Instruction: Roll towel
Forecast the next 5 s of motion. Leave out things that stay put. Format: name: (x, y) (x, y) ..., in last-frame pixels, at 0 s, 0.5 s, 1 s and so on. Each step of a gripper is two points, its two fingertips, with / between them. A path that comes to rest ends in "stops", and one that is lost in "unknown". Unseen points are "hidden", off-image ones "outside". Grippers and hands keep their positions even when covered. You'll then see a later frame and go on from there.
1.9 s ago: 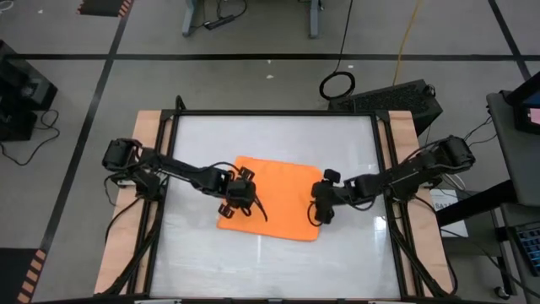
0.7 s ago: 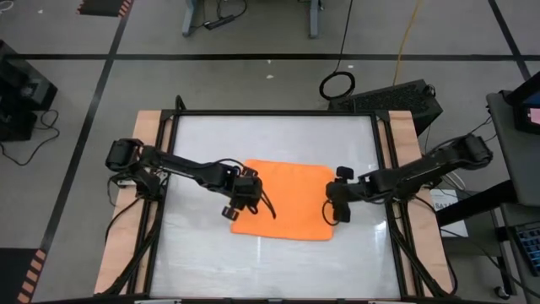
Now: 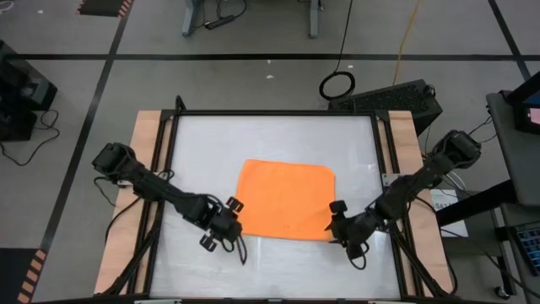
orange towel: (285, 199) (285, 199) (285, 199) (287, 201) (290, 200) (293, 191) (293, 184) (293, 179) stops
robot's left gripper: (236, 223)/(230, 231) (236, 227)/(231, 235) (236, 225)/(233, 229) (237, 227)/(236, 227) (242, 218)/(242, 218) (247, 180)/(247, 180) (249, 159)/(249, 159) (249, 157)/(249, 157) (254, 156)/(254, 158) (253, 153)/(255, 160) (259, 169)/(260, 177)
robot's right gripper: (329, 241)/(325, 231) (328, 242)/(325, 231) (328, 241)/(326, 231) (328, 236)/(327, 233) (327, 240)/(327, 240) (338, 205)/(338, 205) (339, 181)/(339, 181) (337, 170)/(337, 170) (339, 168)/(340, 167) (341, 167)/(346, 160) (334, 173)/(339, 165)

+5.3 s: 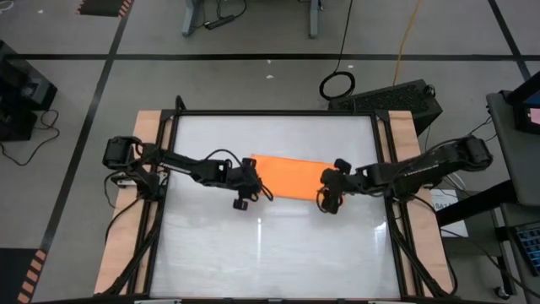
orange towel: (296, 178) (296, 178) (296, 178) (295, 178) (295, 178) (293, 178) (291, 178) (288, 182) (284, 185) (279, 182) (277, 182)
robot's left gripper: (260, 182)/(258, 190) (273, 180)/(273, 188) (280, 182)/(280, 190) (274, 185)/(275, 193) (273, 185)/(273, 193) (274, 184)/(274, 192) (258, 185)/(258, 193) (245, 182)/(245, 189) (242, 161)/(241, 168) (238, 144)/(239, 151) (243, 148)/(243, 156)
robot's right gripper: (318, 190)/(321, 182) (297, 200)/(299, 192) (291, 194)/(295, 187) (299, 197)/(303, 189) (329, 200)/(332, 192) (333, 196)/(337, 188) (325, 189)/(329, 182) (319, 202)/(322, 194) (307, 225)/(309, 217) (303, 221)/(304, 213) (302, 208)/(303, 200)

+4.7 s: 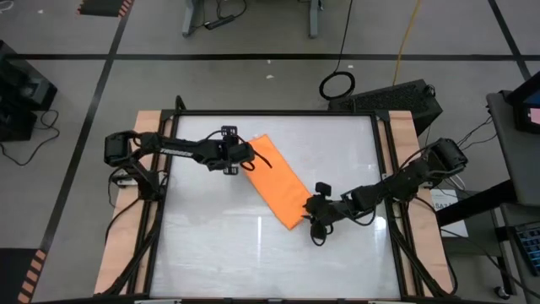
orange towel: (278, 182) (277, 182) (276, 185) (273, 191) (273, 193) (273, 193) (270, 192) stops
robot's left gripper: (236, 140)/(236, 148) (252, 152)/(253, 160) (261, 162)/(261, 169) (264, 161)/(264, 168) (268, 171)/(267, 179) (264, 199)/(262, 206) (258, 202)/(255, 209) (263, 199)/(259, 207) (255, 232)/(250, 239) stops
robot's right gripper: (302, 215)/(303, 207) (302, 208)/(304, 199) (300, 221)/(301, 213) (286, 238)/(287, 230) (290, 219)/(290, 210) (284, 200)/(285, 192) (283, 199)/(284, 191) (286, 204)/(285, 195) (289, 240)/(284, 228) (283, 242)/(279, 232) (282, 239)/(280, 232)

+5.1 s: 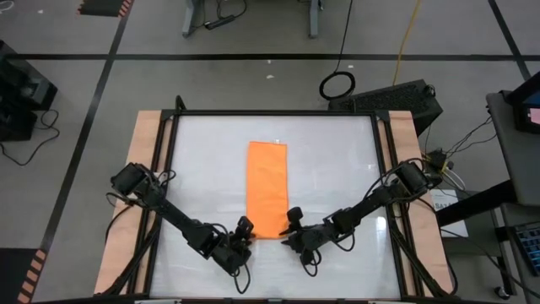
orange towel: (267, 191) (267, 191) (267, 190) (267, 191) (270, 194) (272, 198) stops
robot's left gripper: (255, 235)/(252, 241) (256, 230)/(252, 239) (258, 228)/(253, 238) (254, 237)/(252, 239) (256, 239)/(256, 239) (258, 242)/(258, 242) (258, 243)/(258, 243) (260, 243)/(260, 243) (263, 243)/(263, 243) (261, 247)/(261, 247) (259, 252)/(259, 253)
robot's right gripper: (282, 239)/(280, 232) (281, 236)/(280, 232) (281, 232)/(281, 232) (281, 233)/(281, 233) (284, 241)/(284, 241) (284, 244)/(284, 244) (291, 255)/(290, 251) (292, 255)/(290, 244) (285, 251)/(284, 243) (287, 243)/(287, 243) (289, 242)/(289, 242)

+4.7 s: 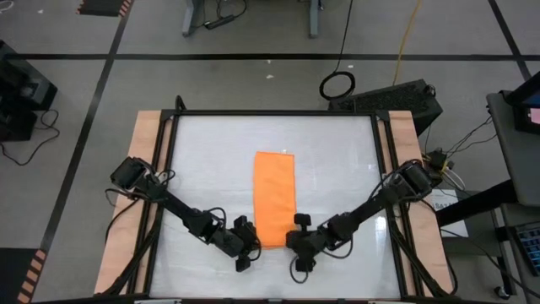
robot's left gripper: (260, 248)/(260, 249) (258, 255)/(258, 255) (257, 256)/(255, 262) (261, 272)/(257, 280) (272, 261)/(269, 268) (270, 252)/(266, 259) (267, 247)/(264, 254) (265, 249)/(264, 249) (267, 259)/(267, 259) (272, 256)/(272, 256) (273, 242)/(273, 242)
robot's right gripper: (288, 245)/(288, 245) (289, 245)/(289, 245) (292, 241)/(292, 241) (291, 241)/(291, 241) (288, 241)/(288, 241) (288, 242)/(288, 242) (292, 251)/(292, 250) (301, 259)/(298, 250) (309, 258)/(304, 248) (309, 267)/(305, 257) (302, 261)/(299, 253)

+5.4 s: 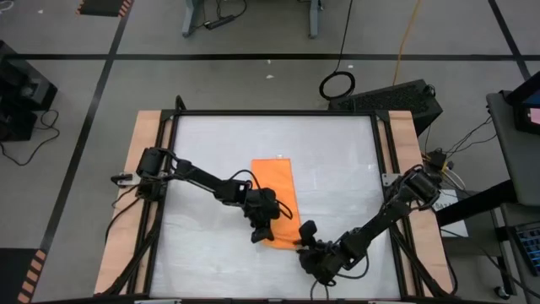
robot's left gripper: (273, 240)/(273, 240) (271, 241)/(271, 241) (265, 253)/(265, 253) (264, 255)/(263, 255) (260, 258)/(258, 265) (264, 257)/(260, 267) (266, 246)/(263, 256) (266, 241)/(265, 247) (266, 246)/(266, 246) stops
robot's right gripper: (296, 248)/(294, 241) (293, 241)/(292, 240) (293, 250)/(293, 250) (293, 247)/(293, 247) (294, 247)/(294, 247) (293, 244)/(293, 244) (291, 240)/(291, 240) (291, 241)/(291, 241) (300, 240)/(298, 231) (297, 253)/(293, 240) (296, 249)/(294, 239)

